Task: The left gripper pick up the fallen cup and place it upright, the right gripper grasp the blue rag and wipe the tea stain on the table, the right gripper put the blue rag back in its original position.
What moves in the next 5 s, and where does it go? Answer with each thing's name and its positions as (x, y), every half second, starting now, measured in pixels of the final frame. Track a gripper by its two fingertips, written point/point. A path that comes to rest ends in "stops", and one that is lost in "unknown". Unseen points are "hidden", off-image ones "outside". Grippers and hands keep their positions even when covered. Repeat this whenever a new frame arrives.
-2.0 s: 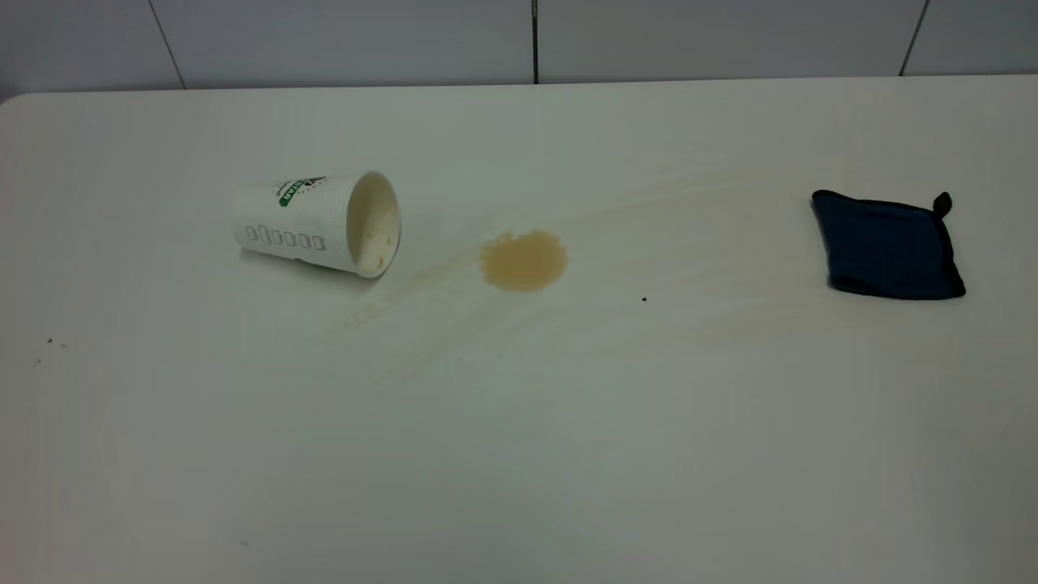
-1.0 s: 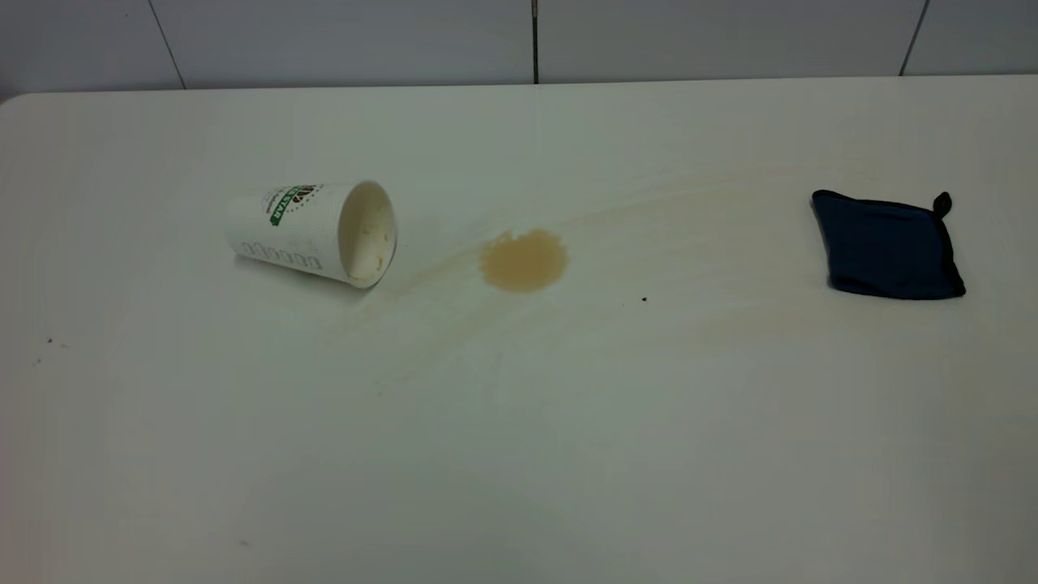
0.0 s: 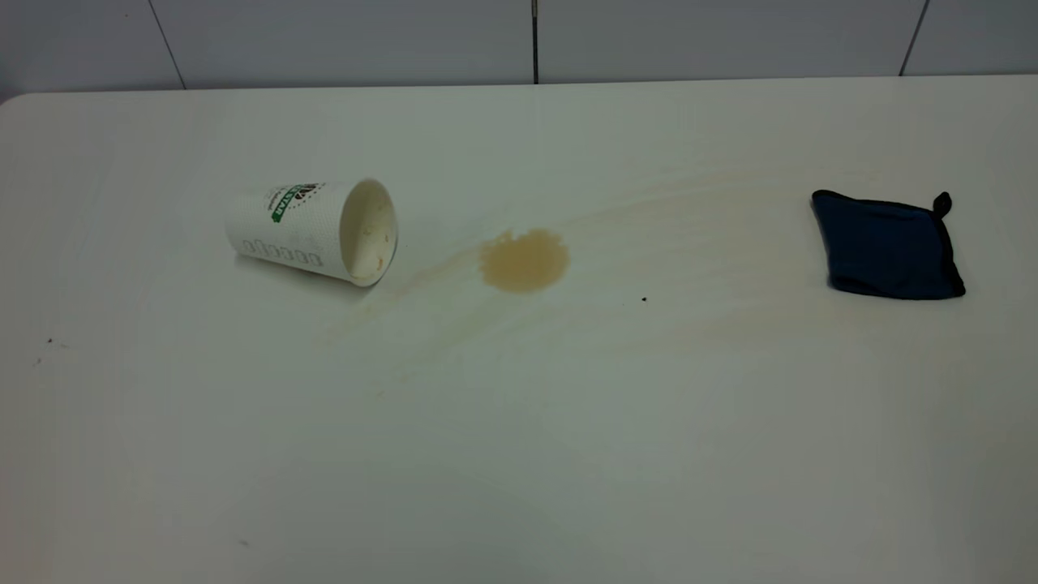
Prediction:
white paper cup: (315, 232) (317, 229) (318, 225) (318, 225) (318, 225) (318, 225) (318, 225) (307, 227) (318, 144) (341, 82) (345, 106)
robot's left gripper: outside outside outside outside (99, 4)/(206, 66) (285, 111)/(356, 173) (312, 149)/(370, 209) (286, 168)/(335, 218) (286, 114)/(287, 115) (309, 49)/(309, 49) (300, 114)/(300, 114)

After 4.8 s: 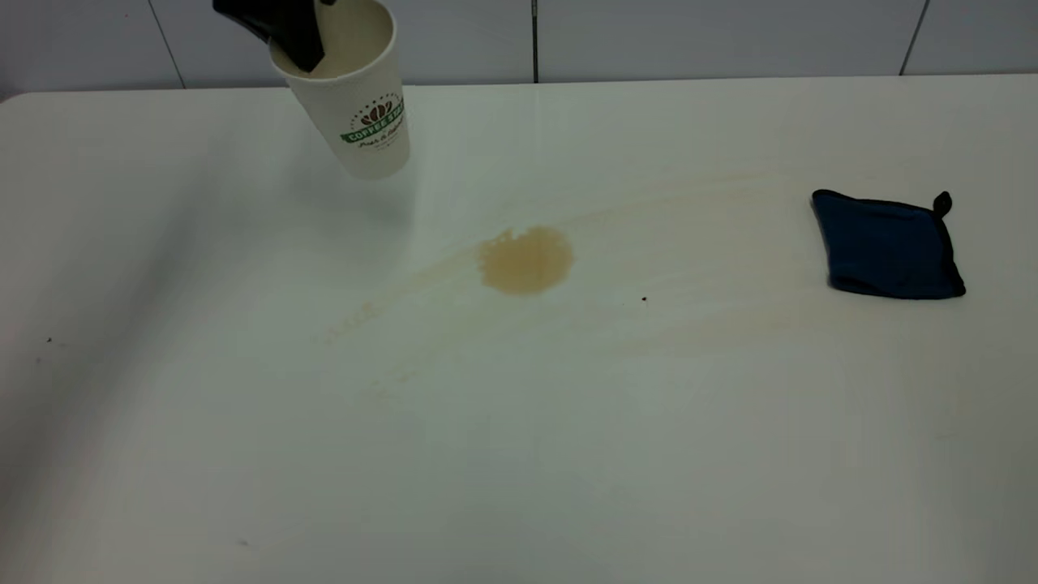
white paper cup: (347, 84) (343, 130) (340, 176) (339, 187) stops
robot's left gripper: (313, 65)/(313, 65) (304, 140)/(305, 140) (289, 162)/(327, 164) outside outside outside outside outside outside outside outside

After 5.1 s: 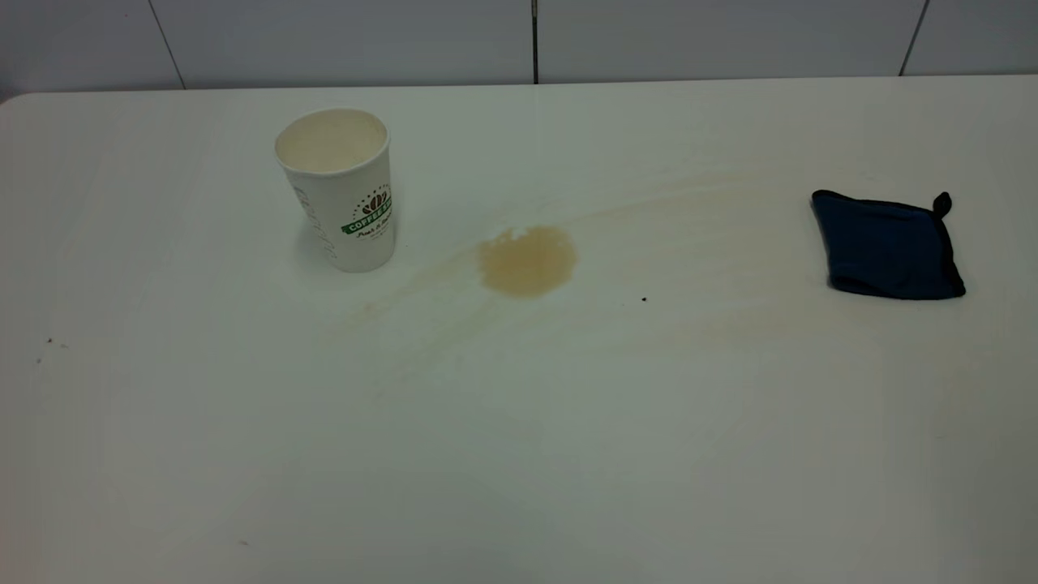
dark blue rag: (889, 247) (889, 247) (889, 247) (889, 247) (889, 247) (889, 247) (889, 247) (889, 247) (791, 272) (639, 312) (507, 343)
robot's right gripper: outside outside outside outside outside (871, 172)/(954, 159) (845, 220)/(919, 209) (864, 252)/(925, 244) (866, 246)/(871, 245) (682, 288)/(686, 286) (497, 341)/(501, 338)

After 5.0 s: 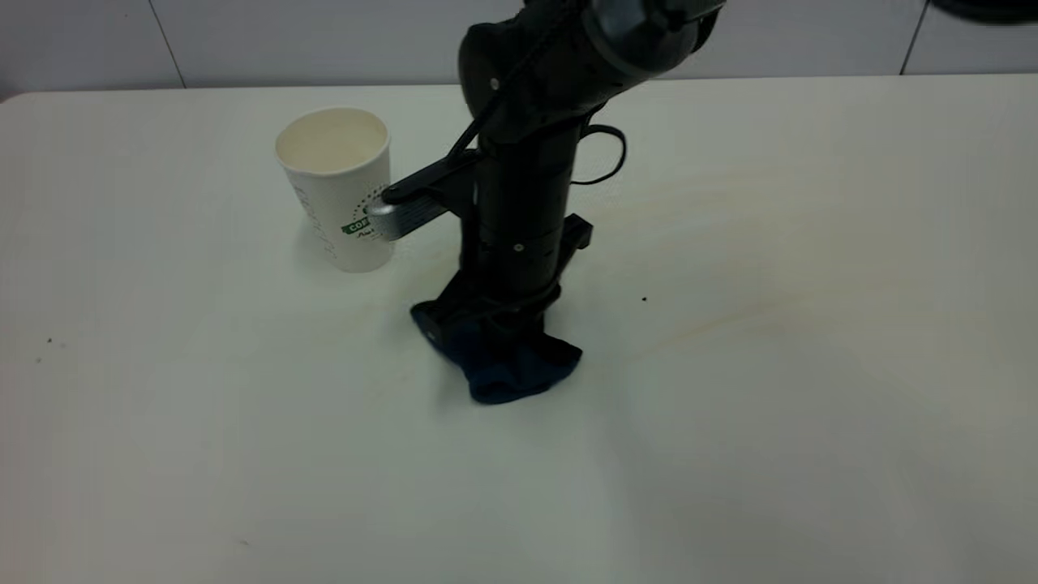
dark blue rag: (500, 349) (592, 281) (683, 213) (549, 252) (516, 288) (754, 213) (821, 199) stops
robot's right gripper: (505, 343)/(509, 340) (528, 263)/(532, 260) (711, 195)/(716, 193) (530, 255)/(535, 252) (500, 283)/(505, 280) (765, 204)/(770, 203) (814, 202)/(853, 196) (781, 83)/(853, 74) outside outside outside

